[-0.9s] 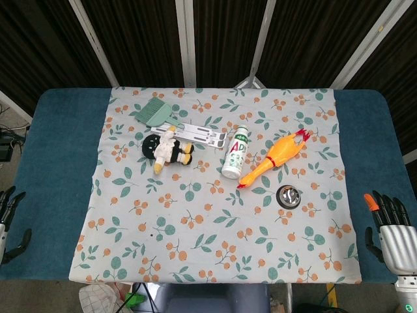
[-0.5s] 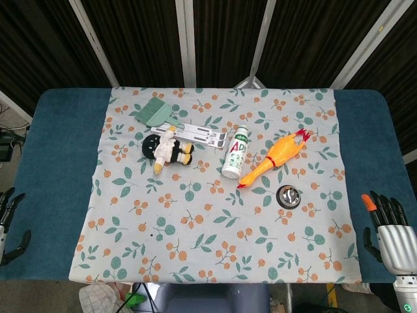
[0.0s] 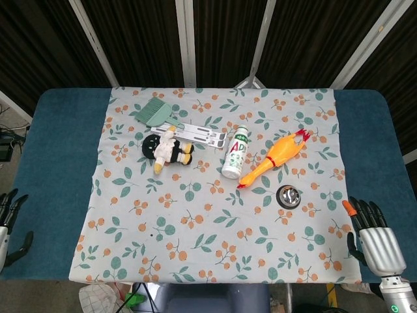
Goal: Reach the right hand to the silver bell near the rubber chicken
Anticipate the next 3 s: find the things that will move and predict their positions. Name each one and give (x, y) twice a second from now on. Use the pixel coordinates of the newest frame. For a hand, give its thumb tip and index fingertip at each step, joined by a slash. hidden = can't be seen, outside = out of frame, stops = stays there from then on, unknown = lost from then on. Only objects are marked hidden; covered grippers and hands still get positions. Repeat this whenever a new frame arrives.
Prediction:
right hand: (350, 233)/(345, 202) (313, 229)/(304, 200) (288, 209)/(280, 181) (282, 203)/(275, 176) (278, 201)/(270, 176) (277, 202)/(269, 175) (291, 202)/(282, 158)

